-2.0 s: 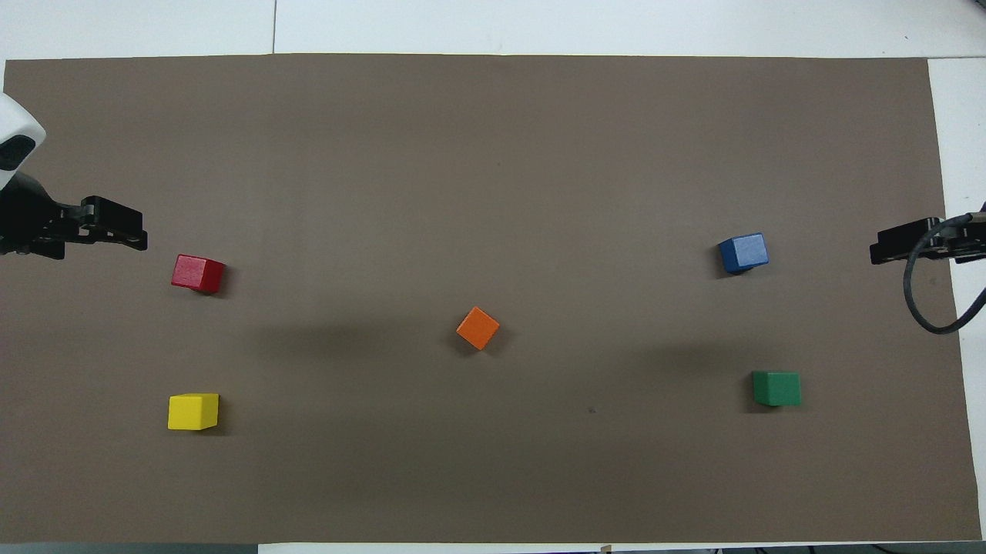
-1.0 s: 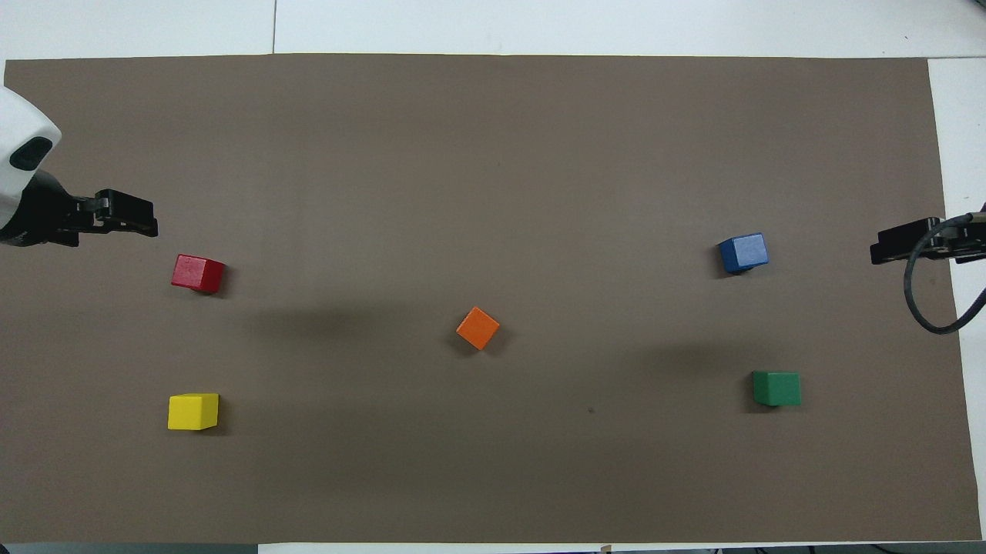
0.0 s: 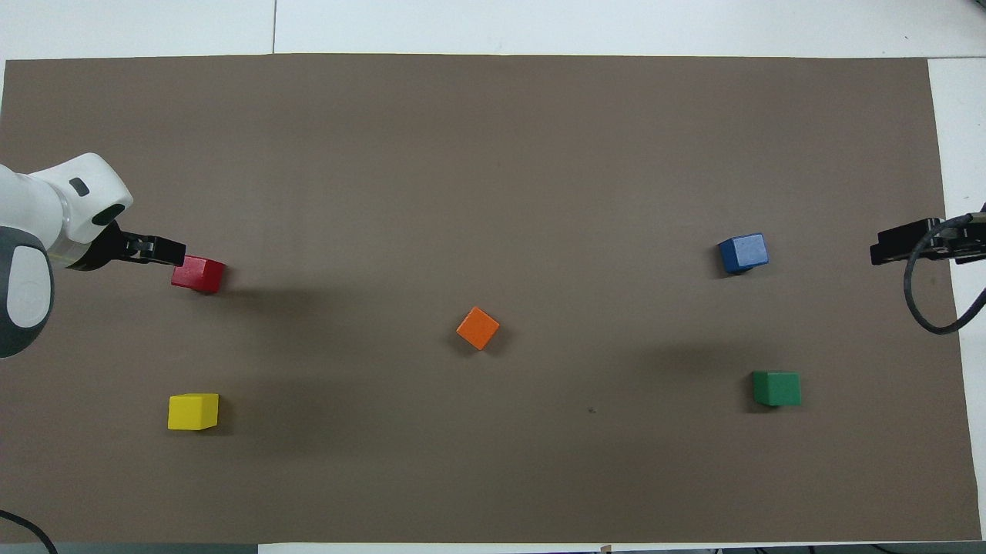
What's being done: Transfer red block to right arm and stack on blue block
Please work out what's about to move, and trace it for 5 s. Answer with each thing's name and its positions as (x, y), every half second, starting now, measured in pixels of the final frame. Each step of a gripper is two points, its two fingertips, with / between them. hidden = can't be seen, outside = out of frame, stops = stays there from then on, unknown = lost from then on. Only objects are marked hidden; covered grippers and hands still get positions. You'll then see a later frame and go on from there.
red block: (197, 274) (197, 274) (197, 274) (197, 274) (197, 274) (197, 274) (197, 255) (270, 230) (386, 205) (479, 205) (535, 235)
robot's left gripper: (174, 257)/(109, 251) (190, 266)/(130, 262) (210, 271)/(155, 270) (220, 270)/(166, 269) (222, 269)/(169, 267) (217, 273)/(183, 272) (208, 251)/(177, 260) (270, 210)/(245, 242) (404, 180)/(399, 227) (478, 182)/(494, 222) (534, 218)/(556, 254)
robot's right gripper: (957, 255)/(878, 255) (899, 256)/(836, 262) (802, 254)/(785, 248) (724, 254)/(742, 251) (669, 235)/(719, 224) (613, 260)/(657, 233) (576, 262)/(615, 235) (576, 260)/(615, 232) (552, 259)/(590, 230) stops

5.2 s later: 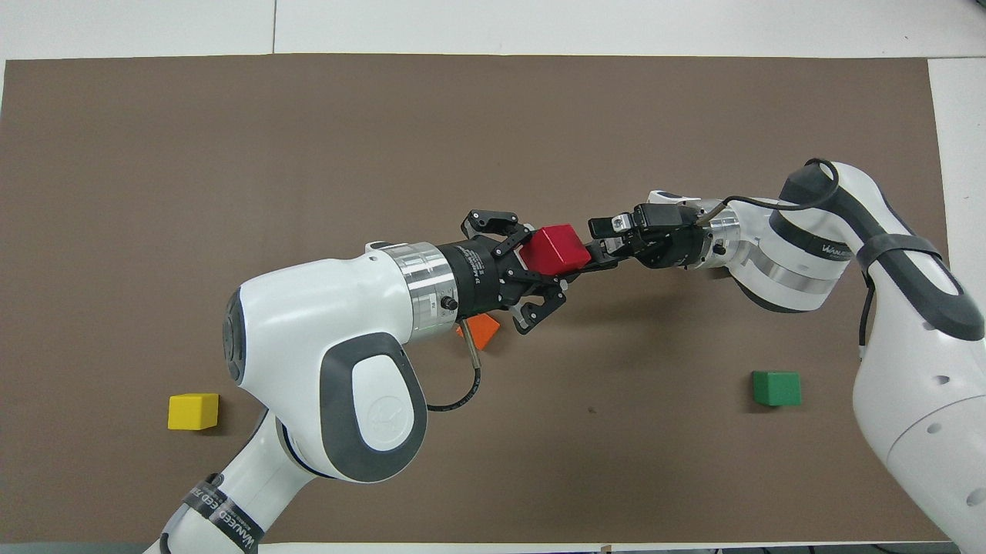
red block: (555, 251) (572, 262) (564, 263) (565, 261) (564, 258) (561, 256) (557, 253) (556, 252) stops
robot's left gripper: (550, 233)/(572, 269) (568, 242)/(589, 280) (563, 243)/(580, 282) (562, 237)/(579, 276) (562, 233)/(578, 273) (562, 233)/(578, 273) (556, 229)/(572, 269) (555, 229)/(570, 269) (557, 227)/(572, 268) (555, 225)/(572, 271) (514, 196)/(535, 268)
robot's right gripper: (551, 257)/(588, 229) (551, 256)/(588, 227) (547, 255)/(581, 227) (544, 252)/(574, 227) (539, 251)/(564, 228) (534, 251)/(558, 228) (535, 248)/(560, 225) stops

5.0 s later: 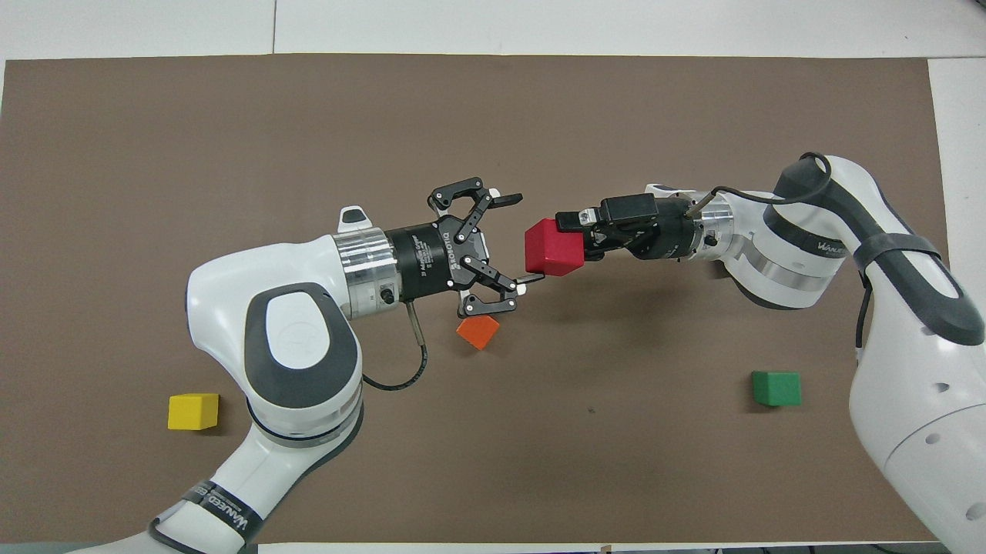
red block: (555, 246) (553, 236) (567, 221) (608, 226) (667, 259) (730, 298) (765, 281) (771, 260) (772, 252) (768, 252) (777, 261)
robot's left gripper: (521, 200)/(543, 271) (377, 194)/(379, 264) (274, 237)/(241, 289) (191, 237)/(135, 274) (163, 252)/(87, 272) (154, 255)/(78, 269) (152, 245)/(73, 259) (155, 235)/(78, 251) (153, 250)/(75, 266) (145, 243)/(67, 260) (147, 242)/(69, 259)
robot's right gripper: (538, 242)/(556, 223) (544, 229)/(562, 208) (557, 217)/(564, 194) (615, 213)/(601, 192) (677, 253)/(649, 240) (751, 303)/(717, 295) (772, 264)/(737, 257) (789, 251)/(754, 253) (782, 234)/(749, 236) (772, 244)/(741, 247) (788, 251)/(755, 253)

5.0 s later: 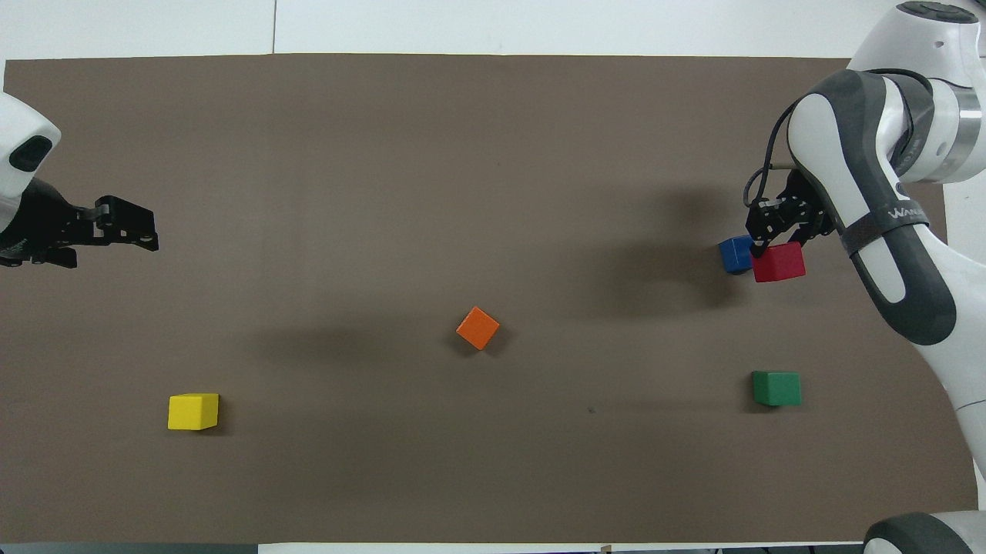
red block: (778, 262) (773, 265) (774, 259) (774, 252) (770, 246) stops
robot's left gripper: (147, 242)/(69, 258) (140, 234)/(60, 248) (135, 234)/(54, 240) stops
robot's right gripper: (788, 251)/(756, 253) (784, 255)/(752, 257) (784, 248)/(752, 250) (784, 240)/(752, 242) (784, 233)/(752, 235) (772, 232)/(740, 235) stops

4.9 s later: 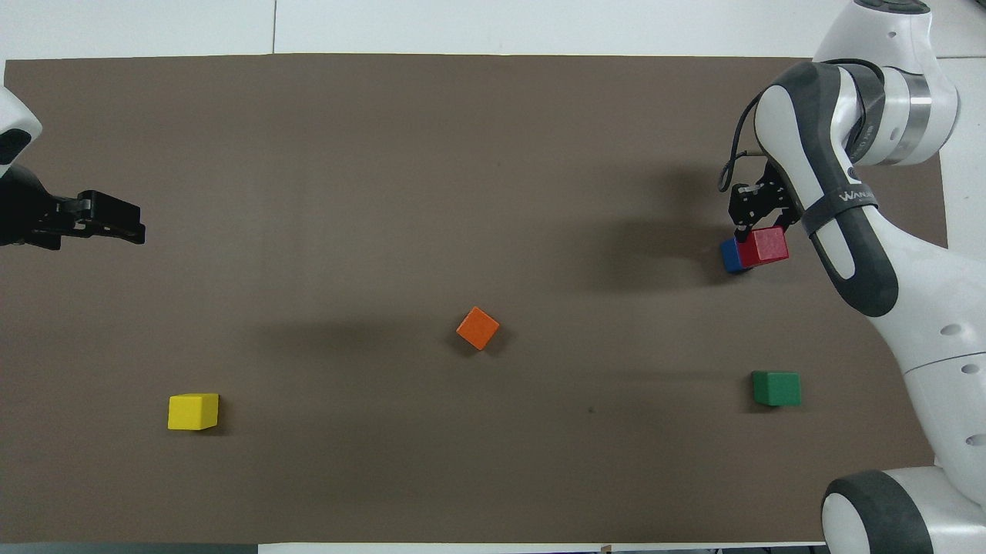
robot's right gripper: (773, 236)/(740, 238) (779, 236)/(746, 239) (779, 237)/(746, 239) (773, 236)/(740, 240) (768, 236)/(735, 239) (773, 236)/(739, 239) (773, 236)/(739, 239) (781, 233)/(731, 237) (789, 228)/(732, 232) (813, 207)/(751, 213) (875, 185)/(801, 191)

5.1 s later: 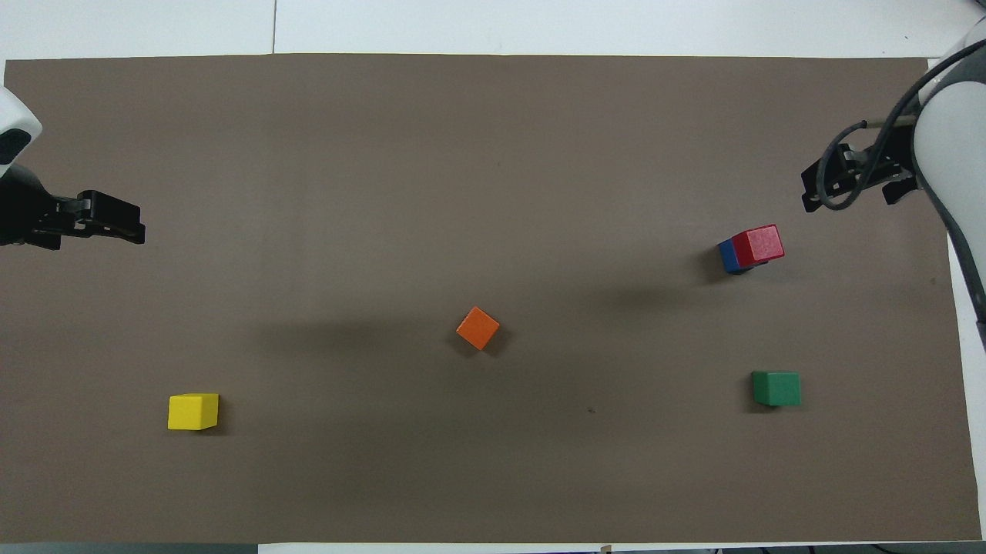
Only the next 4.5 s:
robot's right gripper: (885, 194)/(810, 201) (913, 252)/(835, 258) (944, 236)/(865, 238) (967, 227)/(886, 228) outside/(909, 230) outside/(905, 236) (972, 236)/(891, 236) stops

